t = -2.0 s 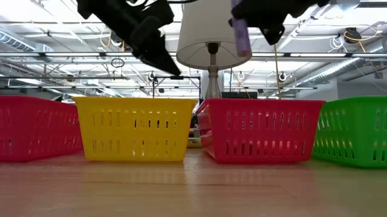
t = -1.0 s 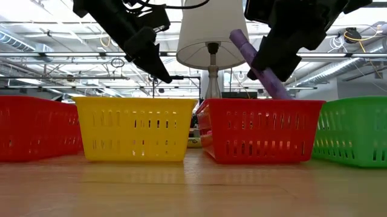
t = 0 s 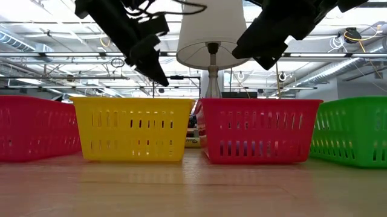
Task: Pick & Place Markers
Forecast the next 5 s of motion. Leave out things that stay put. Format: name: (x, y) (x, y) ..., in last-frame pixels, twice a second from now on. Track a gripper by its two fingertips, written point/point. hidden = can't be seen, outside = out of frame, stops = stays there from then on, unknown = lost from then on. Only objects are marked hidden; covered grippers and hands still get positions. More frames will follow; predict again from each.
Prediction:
yellow marker: (191, 143) (191, 143) (191, 143) (191, 143) (191, 143) (188, 141) (187, 130) (187, 108) (188, 86) (188, 77) (194, 74)
robot's left gripper: (166, 84)/(168, 85) (169, 92)/(169, 91) (172, 120)/(172, 119) (179, 137)/(173, 138) (172, 141)/(166, 142) (169, 142)/(166, 143) (169, 136)/(167, 137) (164, 98)/(162, 98) (165, 86)/(163, 86) (165, 86)/(163, 86) (167, 90)/(164, 90)
robot's right gripper: (247, 50)/(244, 57) (244, 52)/(241, 58) (240, 51)/(237, 57) (240, 56)/(237, 62) (239, 56)/(236, 61) (239, 56)/(236, 61) (239, 56)/(236, 61) (242, 59)/(238, 64) (223, 63)/(222, 63) (207, 51)/(207, 55) (214, 44)/(214, 44)

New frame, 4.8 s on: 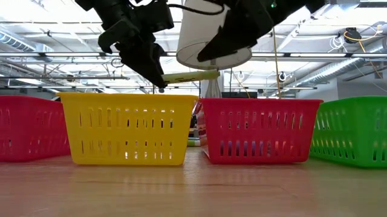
yellow marker: (189, 77) (203, 70) (209, 13) (210, 2) (211, 4) (211, 3) (213, 1) (214, 1) hidden (251, 25) (264, 53)
robot's left gripper: (165, 86)/(163, 86) (182, 84)/(180, 82) (211, 13)/(208, 9) (211, 16)/(208, 11) (210, 21)/(207, 17) (210, 21)/(207, 16) (204, 24)/(201, 18) (205, 18)/(202, 12) (196, 54)/(191, 41) (183, 49)/(184, 40) (183, 50)/(184, 41)
robot's right gripper: (208, 59)/(207, 61) (237, 32)/(238, 35) (235, 33)/(237, 37) outside/(212, 3) outside/(210, 6) (211, 5)/(211, 7) outside outside outside (243, 14)/(241, 19) (270, 67)/(266, 72)

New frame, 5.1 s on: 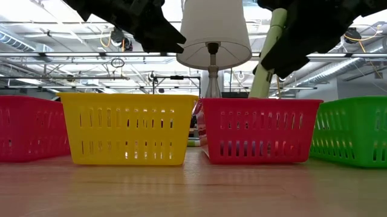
yellow marker: (267, 60) (269, 79) (271, 97) (270, 113) (261, 119) hidden hidden hidden hidden hidden hidden
robot's left gripper: (183, 50)/(184, 41) (183, 51)/(184, 42) (183, 51)/(184, 42) (183, 51)/(184, 42) (183, 50)/(184, 42) (183, 51)/(184, 42) (175, 67)/(178, 59) (145, 119)/(151, 118) (142, 138)/(148, 141) (141, 145)/(145, 147) (142, 147)/(143, 147)
robot's right gripper: (270, 67)/(266, 73) (271, 67)/(265, 74) (279, 51)/(271, 58) (316, 80)/(316, 80) (296, 88)/(296, 88) (293, 78)/(293, 78) (266, 33)/(266, 33) (260, 10)/(260, 10) (264, 21)/(264, 21) stops

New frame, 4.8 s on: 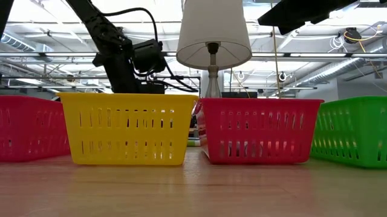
red marker: hidden hidden (170, 74) (183, 24) hidden hidden hidden hidden hidden hidden hidden
robot's left gripper: (142, 146)/(144, 147) (142, 143)/(144, 143) (161, 90)/(162, 90) (188, 25)/(187, 22) outside outside outside outside outside outside outside
robot's right gripper: (264, 21)/(264, 21) (264, 21)/(264, 21) (264, 22)/(264, 22) (265, 25)/(265, 25) (268, 31)/(268, 31) (270, 41)/(270, 41) (270, 41)/(270, 41) (270, 41)/(270, 41) (270, 41)/(270, 41) (245, 17)/(245, 17) outside

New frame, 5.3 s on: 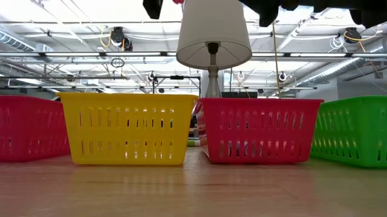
red marker: (179, 0) (184, 0) (188, 0) (188, 0) (190, 0) (193, 0) (215, 2) (258, 20) (253, 71) (277, 96) hidden
robot's right gripper: outside outside outside outside outside outside outside (260, 12)/(257, 17) (250, 56)/(246, 63) (252, 36)/(242, 56) outside/(237, 17)

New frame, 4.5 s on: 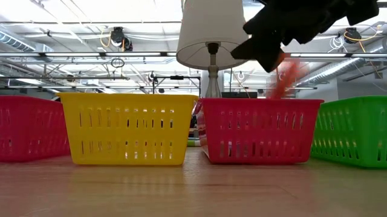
robot's left gripper: outside outside outside (156, 12)/(160, 4) (167, 20)/(173, 10) (170, 18)/(176, 5) (169, 22)/(175, 9) (174, 17)/(181, 4) (173, 25)/(180, 13) (175, 31)/(180, 18) (176, 66)/(181, 54)
robot's right gripper: (252, 36)/(242, 56) outside/(237, 17) outside outside (242, 13)/(240, 21) (238, 10)/(237, 17) (237, 7)/(236, 14) (238, 6)/(237, 14) (236, 3)/(235, 12) (236, 2)/(235, 11) (238, 10)/(237, 18)

